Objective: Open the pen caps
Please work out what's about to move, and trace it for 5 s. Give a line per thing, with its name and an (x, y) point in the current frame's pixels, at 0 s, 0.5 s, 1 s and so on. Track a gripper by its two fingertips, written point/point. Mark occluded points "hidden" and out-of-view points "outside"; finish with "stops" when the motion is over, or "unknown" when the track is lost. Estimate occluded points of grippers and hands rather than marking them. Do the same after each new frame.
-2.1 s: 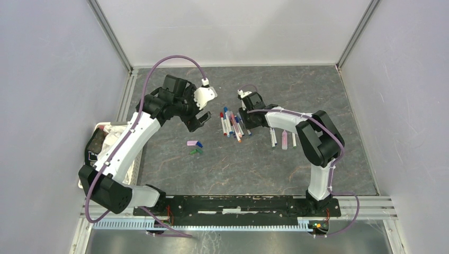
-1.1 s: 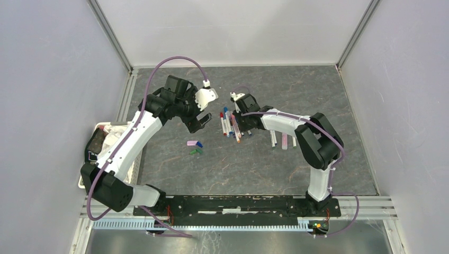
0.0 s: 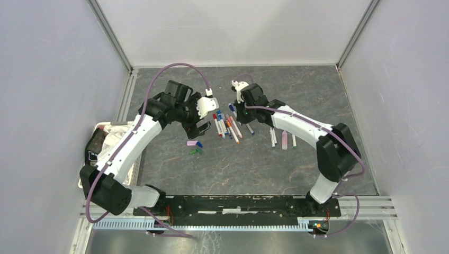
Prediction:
white pen with blue tip: (236, 114) (219, 137) (217, 142) (215, 145) (221, 148) (254, 141) (287, 132) (290, 138) stops
dark blue pen cap: (231, 107) (212, 131) hidden hidden hidden hidden hidden hidden (197, 132) stops
robot's left gripper: (198, 114)/(204, 133) (207, 123)/(206, 143) (209, 137)/(207, 146) (208, 145)/(208, 145) (207, 142)/(207, 142) (191, 125)/(191, 126) (197, 131)/(198, 134) (197, 127)/(201, 141) (195, 97)/(203, 113) (191, 99)/(201, 115) (193, 102)/(203, 119)
robot's right gripper: (238, 119)/(238, 119) (223, 140)/(223, 140) (219, 146)/(219, 146) (213, 149)/(214, 148) (210, 149)/(210, 149) (238, 151)/(238, 151) (283, 131)/(283, 131) (290, 134)/(291, 134) (285, 131)/(291, 131) (248, 121)/(254, 118) (248, 126)/(249, 125)

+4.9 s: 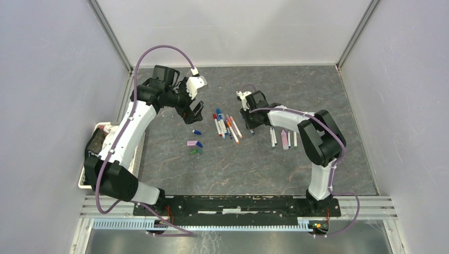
white pen with light blue ends: (247, 124) (243, 123) (217, 139) (213, 144) (213, 148) (213, 149) (212, 147) (212, 147) (219, 148) (226, 163) (215, 155)
translucent light blue pen cap: (243, 116) (236, 115) (206, 132) hidden hidden hidden hidden hidden (206, 143) (215, 162) hidden
robot's left gripper: (193, 102)/(202, 118) (197, 111)/(201, 131) (201, 118)/(199, 139) (203, 134)/(199, 147) (202, 145)/(202, 146) (203, 145)/(202, 146) (203, 141)/(201, 148) (201, 144)/(200, 146) (191, 134)/(191, 136) (200, 137)/(191, 153) (206, 147)/(201, 156)
robot's right gripper: (247, 127)/(250, 125) (244, 125)/(244, 125) (220, 141)/(220, 141) (215, 147)/(215, 147) (213, 149)/(213, 148) (203, 151)/(204, 150) (201, 149)/(201, 149) (200, 150)/(200, 150) (221, 159)/(221, 159) (217, 163)/(217, 163) (204, 158)/(204, 158)

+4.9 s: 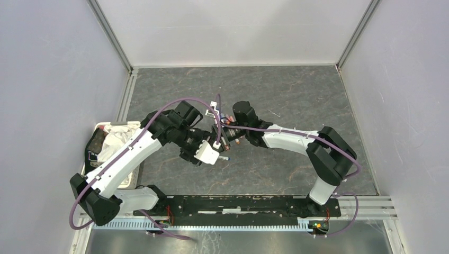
white pen with light blue ends: (215, 156) (213, 152) (213, 152) (213, 151) (209, 147) (211, 150) (219, 155) (221, 156) (218, 152) (215, 148) (223, 149)
robot's left gripper: (209, 144)/(201, 159) (204, 146)/(203, 147) (205, 143)/(202, 149) (205, 145)/(203, 148) (199, 144)/(198, 147) (194, 140)/(193, 142) (199, 132)/(198, 133) (215, 146)/(205, 158) (209, 145)/(208, 147) (202, 143)/(202, 144) (218, 143)/(217, 144)
robot's right gripper: (205, 158)/(205, 158) (202, 156)/(202, 155) (203, 157)/(203, 157) (202, 157)/(202, 157) (197, 155)/(197, 154) (195, 152)/(195, 152) (232, 181)/(232, 180) (211, 159)/(211, 159) (207, 157)/(207, 157) (202, 154)/(202, 154) (220, 153)/(221, 152)

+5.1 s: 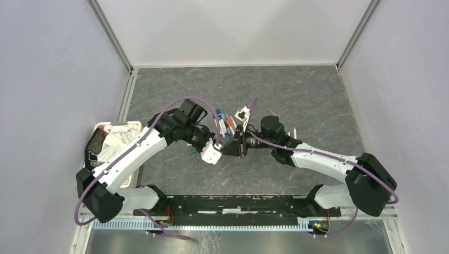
white pen with light blue ends: (224, 149) hidden (227, 152) (220, 151) (220, 150) (220, 151) (221, 151) (219, 148) (221, 147) (243, 160) (253, 160)
robot's left gripper: (218, 143)/(217, 144) (199, 146)/(199, 147) (214, 141)/(214, 143) (207, 136)/(207, 137) (207, 141)/(207, 143) (209, 143)/(209, 144) (212, 137)/(206, 147) (208, 139)/(207, 141) (201, 134)/(200, 136) (174, 123)/(173, 125) (197, 111)/(197, 113)
robot's right gripper: (221, 153)/(221, 153) (202, 158)/(202, 158) (224, 156)/(224, 155) (210, 161)/(214, 157) (213, 160)/(216, 155) (207, 153)/(208, 152) (208, 154)/(208, 153) (205, 151)/(206, 150) (199, 146)/(199, 146) (240, 176)/(241, 176) (241, 147)/(241, 147)

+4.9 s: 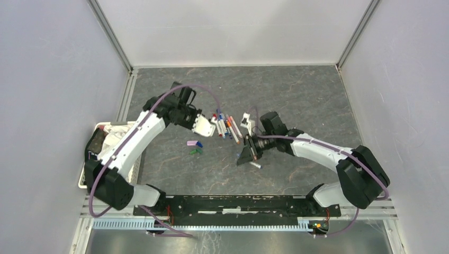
white pen with light blue ends: (250, 162) (262, 152) (274, 141) (279, 139) stops
white pen with peach ends: (236, 127) (236, 127) (236, 127) (236, 127) (236, 127) (236, 127) (238, 127) (239, 127) (233, 136) (226, 144) (223, 146)
peach pen cap: (232, 119) (232, 119) (232, 119) (232, 119) (232, 119) (232, 119) (233, 119) hidden hidden (215, 141) (213, 142)
robot's left gripper: (192, 117)/(191, 119) (201, 127)/(201, 129) (204, 133)/(203, 140) (206, 117)/(208, 134) (193, 96)/(204, 114) (170, 92)/(186, 106) (175, 103)/(189, 116) (180, 107)/(193, 120) (196, 109)/(202, 127) (212, 125)/(209, 141) (213, 139)/(211, 146)
robot's right gripper: (237, 163)/(238, 163) (265, 129)/(266, 128) (276, 131)/(277, 131) (276, 132)/(279, 132) (273, 125)/(280, 124) (234, 114)/(239, 112) (236, 125)/(239, 123) (239, 126)/(241, 125) (236, 122)/(236, 122) (222, 141)/(222, 141) (219, 143)/(219, 143)

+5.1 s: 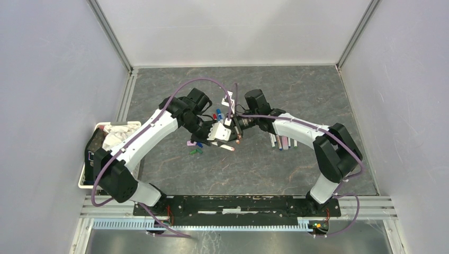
white pen with peach ends: (222, 146) (222, 145) (222, 145) (241, 143) (259, 140) (263, 135) (265, 137) stops
pink pen: hidden hidden hidden hidden (232, 125) (232, 125) (232, 125) (232, 125) (233, 124) (232, 127) (227, 139)
robot's left gripper: (211, 143)/(211, 144) (211, 142)/(211, 143) (210, 140)/(210, 141) (194, 129)/(194, 130) (204, 141)/(203, 142) (205, 141)/(204, 146) (206, 117)/(207, 129) (192, 96)/(201, 116) (192, 103)/(201, 122) (195, 105)/(203, 124) (202, 119)/(205, 139)
robot's right gripper: (218, 143)/(218, 143) (212, 149)/(212, 148) (213, 148)/(213, 148) (231, 159)/(231, 159) (253, 140)/(254, 140) (259, 133)/(261, 133) (265, 132)/(269, 131) (234, 117)/(237, 116) (232, 123)/(234, 122) (236, 123)/(236, 123) (232, 125)/(232, 125)

